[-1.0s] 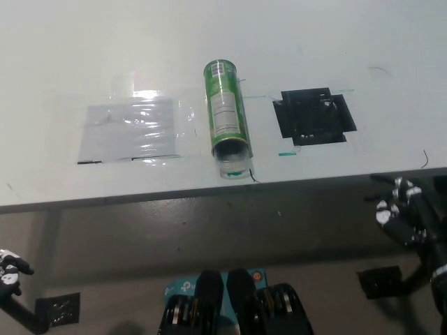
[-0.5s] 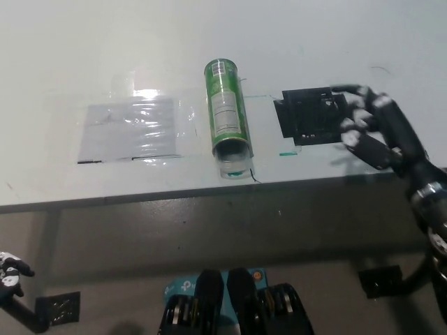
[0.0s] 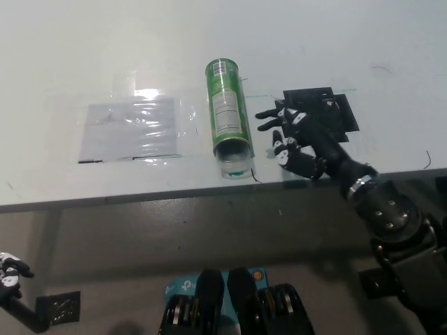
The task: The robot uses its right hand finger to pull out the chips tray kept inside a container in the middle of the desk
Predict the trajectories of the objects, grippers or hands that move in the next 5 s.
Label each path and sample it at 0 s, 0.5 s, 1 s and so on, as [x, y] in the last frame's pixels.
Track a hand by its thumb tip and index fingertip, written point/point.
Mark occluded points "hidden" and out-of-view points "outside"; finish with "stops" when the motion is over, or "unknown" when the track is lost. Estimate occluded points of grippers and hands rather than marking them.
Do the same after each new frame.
clear plastic chips tray: [229, 131] [229, 131] [229, 131] [229, 132] [230, 133] [231, 139] [232, 149] [234, 162] [236, 170] [237, 174] [237, 179]
left robot hand: [20, 297]/[34, 276] [20, 296]/[34, 276] [18, 291]/[32, 270] [15, 287]/[29, 265] [14, 283]/[26, 262] [12, 279]/[23, 258] [13, 278]/[23, 258] [13, 280]/[23, 260] [13, 282]/[23, 262] [12, 285]/[22, 266] [12, 288]/[23, 269]
right robot hand: [276, 131]/[258, 128] [251, 145]/[230, 136] [242, 156]/[219, 147] [241, 162]/[223, 160] [244, 169]/[223, 164] [255, 182]/[233, 177] [257, 199]/[235, 192] [262, 214]/[237, 208] [267, 223]/[244, 207] [274, 219]/[256, 186] [318, 196]/[304, 155]

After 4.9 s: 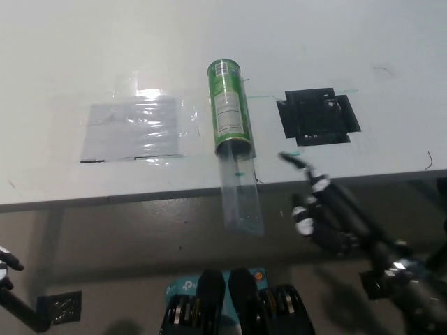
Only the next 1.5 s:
left robot hand: [12, 288]/[23, 269] [13, 290]/[24, 272] [14, 297]/[25, 281] [15, 297]/[27, 278]
right robot hand: [296, 195]/[280, 155] [403, 198]/[400, 154] [412, 233]/[401, 216] [418, 232]/[402, 223]

